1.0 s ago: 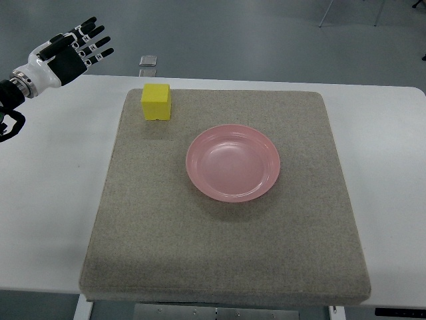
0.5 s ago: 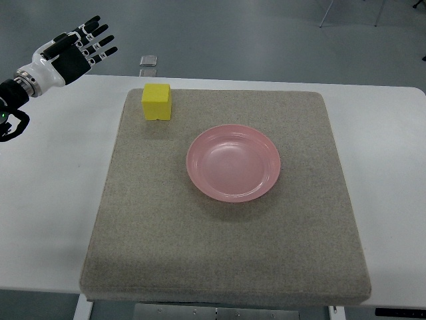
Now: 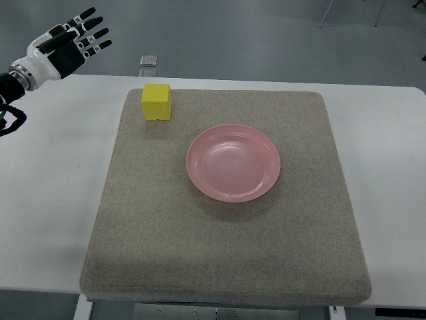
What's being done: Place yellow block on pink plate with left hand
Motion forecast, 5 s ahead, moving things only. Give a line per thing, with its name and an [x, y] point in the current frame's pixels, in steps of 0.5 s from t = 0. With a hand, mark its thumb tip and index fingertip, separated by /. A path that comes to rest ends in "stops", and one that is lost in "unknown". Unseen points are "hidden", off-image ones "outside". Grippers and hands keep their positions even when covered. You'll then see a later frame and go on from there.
yellow block: [156, 102] [156, 102] [156, 102] [156, 102] [156, 102] [156, 102] [156, 100] [163, 92] [214, 130] [235, 151] [243, 155]
black and white robot hand: [102, 19]/[94, 9] [124, 52]/[120, 22] [119, 70]/[123, 29] [133, 93]/[143, 49] [158, 117]/[174, 76] [160, 118]/[174, 83] [163, 110]/[171, 91] [170, 100]/[178, 85] [215, 143]/[230, 127] [234, 164]/[251, 149] [220, 167]/[261, 125]

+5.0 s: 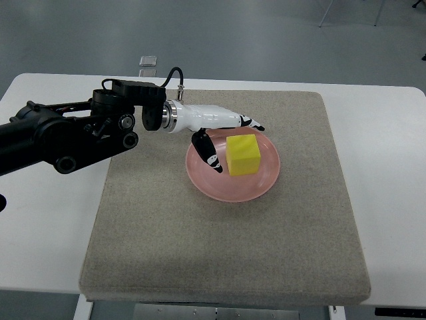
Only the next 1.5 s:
black and white robot hand: [221, 171]/[264, 129] [203, 96]/[217, 49] [174, 51]/[169, 15] [141, 42]/[133, 25]

